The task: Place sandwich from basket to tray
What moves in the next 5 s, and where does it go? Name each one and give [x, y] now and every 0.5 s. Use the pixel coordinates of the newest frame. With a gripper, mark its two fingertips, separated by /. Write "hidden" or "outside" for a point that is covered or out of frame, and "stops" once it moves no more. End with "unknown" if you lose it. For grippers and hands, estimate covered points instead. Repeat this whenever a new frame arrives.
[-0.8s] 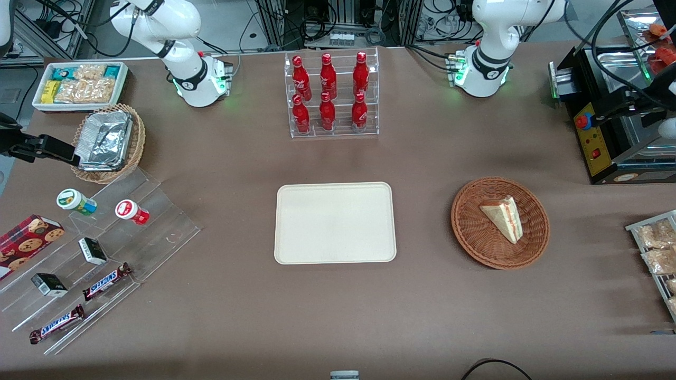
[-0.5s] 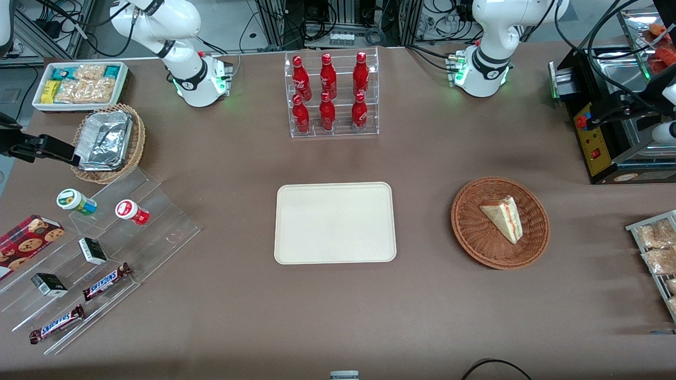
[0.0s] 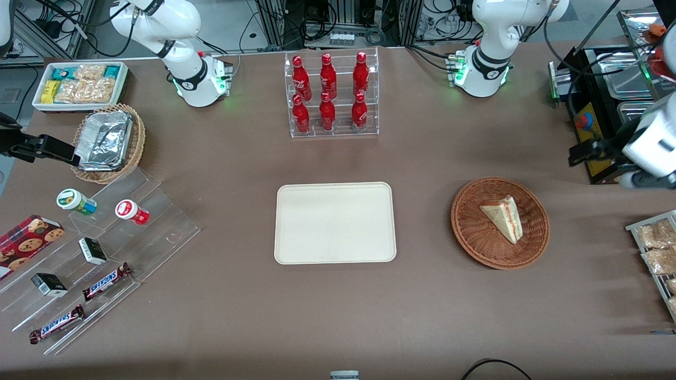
triangular sandwich: [504, 217] [504, 217] [504, 217] [504, 218] [504, 218] [485, 210] [465, 201] [412, 209] [347, 222] [333, 225] [333, 224]
robot gripper: [627, 184]/[646, 182] [572, 198]/[590, 194] [516, 212]/[533, 206] [509, 215]/[523, 209] [504, 217]/[515, 211] [484, 209]/[495, 203] [463, 200]/[475, 194] [408, 206]/[420, 202] [340, 216]/[353, 215] [329, 218]/[342, 218] [357, 207]/[373, 205]

